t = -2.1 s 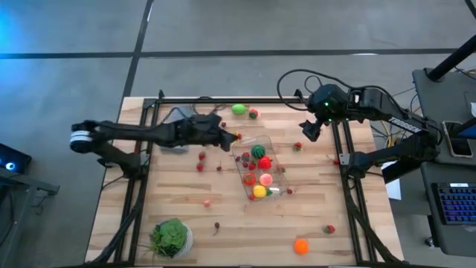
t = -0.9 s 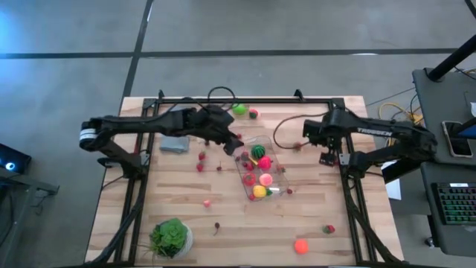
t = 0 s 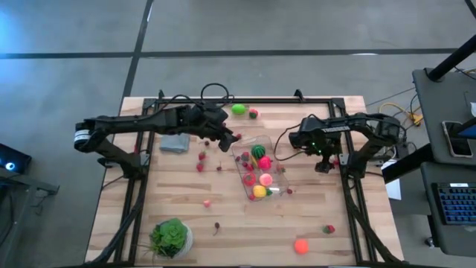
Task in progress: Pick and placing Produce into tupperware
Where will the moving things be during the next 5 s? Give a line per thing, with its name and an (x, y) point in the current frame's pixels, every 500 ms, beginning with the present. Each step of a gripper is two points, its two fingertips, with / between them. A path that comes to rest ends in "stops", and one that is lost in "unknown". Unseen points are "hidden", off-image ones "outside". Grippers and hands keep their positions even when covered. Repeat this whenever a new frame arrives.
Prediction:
red cherry: (335, 162) (335, 162) (335, 162) (335, 162) (335, 162) (335, 162) (335, 162) hidden hidden (271, 158) (262, 167)
robot's right gripper: (334, 168)/(339, 155) (332, 171)/(337, 158) (333, 169)/(340, 157) (332, 170)/(338, 157) (335, 170)/(340, 158) (336, 170)/(340, 160) (337, 169)/(340, 162) (333, 168)/(336, 164) (315, 158)/(318, 155) (278, 151)/(280, 148) (264, 159)/(265, 154)

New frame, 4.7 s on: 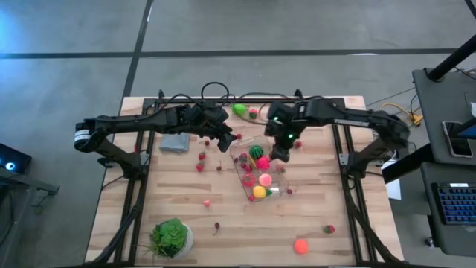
red cherry: (271, 158) (257, 173) stops
robot's left gripper: (232, 130)/(237, 136) (231, 131)/(236, 138) (198, 130)/(206, 134) (202, 140)/(209, 144) (206, 139)/(212, 146) (207, 141)/(212, 146) (207, 141)/(211, 145) (207, 140)/(211, 145) (206, 140)/(210, 146) stops
robot's right gripper: (272, 158)/(272, 155) (262, 157)/(263, 150) (278, 128)/(286, 122) (286, 120)/(294, 115) (287, 121)/(294, 115) (287, 120)/(295, 114) stops

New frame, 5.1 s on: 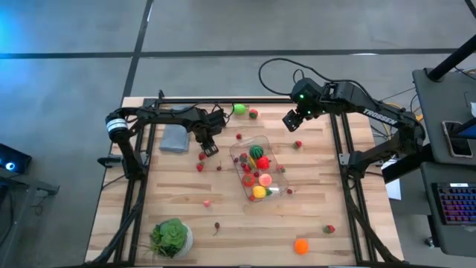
robot's left gripper: (207, 142)/(209, 145) (232, 135)/(233, 138) (248, 149)/(250, 150) (248, 146)/(252, 150) (226, 124)/(233, 131) (216, 110)/(224, 119) (213, 105)/(220, 115) (211, 101)/(218, 111) stops
robot's right gripper: (288, 118)/(296, 111) (290, 118)/(297, 112) (297, 121)/(304, 115) (304, 136)/(313, 128) (298, 145)/(308, 142) (296, 141)/(306, 142) (294, 142)/(304, 145) (294, 143)/(303, 146) (295, 144)/(301, 146) (296, 144)/(301, 145) (295, 143)/(305, 144)

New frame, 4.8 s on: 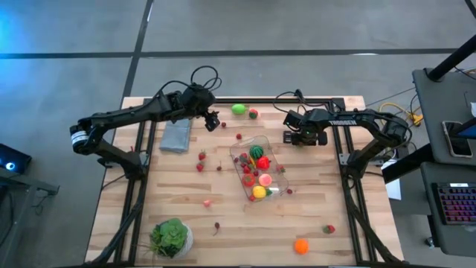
red strawberry: (297, 144) (298, 144) (299, 143) (291, 143) (273, 143) (268, 157) (269, 172) stops
robot's left gripper: (211, 101)/(218, 111) (211, 101)/(218, 111) (211, 101)/(218, 111) (211, 101)/(218, 111) (206, 107)/(215, 114) (198, 122)/(208, 128) (198, 134)/(208, 139) (195, 149)/(205, 155) (195, 154)/(205, 160) (198, 155)/(207, 159) (197, 156)/(203, 159)
robot's right gripper: (297, 144)/(304, 145) (295, 142)/(306, 142) (296, 142)/(303, 143) (288, 138)/(294, 137) (270, 146)/(272, 141) (265, 143)/(270, 132) (266, 110)/(276, 102) (271, 113)/(280, 104) stops

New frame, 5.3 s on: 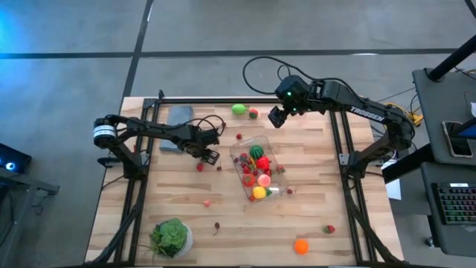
red strawberry: hidden hidden hidden hidden (242, 153) (243, 162) (240, 163) stops
robot's left gripper: (201, 154)/(207, 157) (202, 153)/(208, 156) (202, 152)/(207, 155) (231, 138)/(234, 142) (242, 148)/(244, 152) (242, 152)/(248, 158) (240, 152)/(247, 158) (217, 152)/(224, 161) (202, 142)/(209, 153) stops
robot's right gripper: (272, 112)/(281, 104) (272, 112)/(281, 104) (272, 112)/(281, 104) (275, 106)/(286, 99) (291, 110)/(303, 103) (304, 133)/(316, 121) (308, 166)/(313, 152) (298, 188)/(303, 176) (293, 198)/(299, 185) (288, 200)/(293, 187) (287, 198)/(290, 188)

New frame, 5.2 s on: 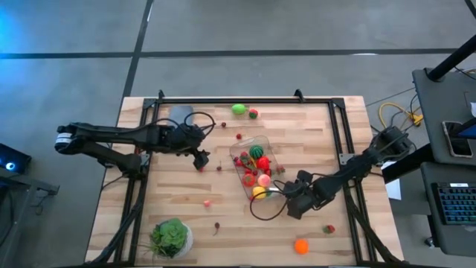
robot's right gripper: (288, 199)/(290, 190) (287, 197)/(290, 190) (289, 196)/(290, 193) (289, 193)/(291, 190) (273, 171)/(275, 168) (272, 168)/(278, 159) (292, 175)/(294, 164) (279, 173)/(279, 163) (287, 173)/(287, 163) (282, 175)/(281, 165) (281, 175)/(280, 165)

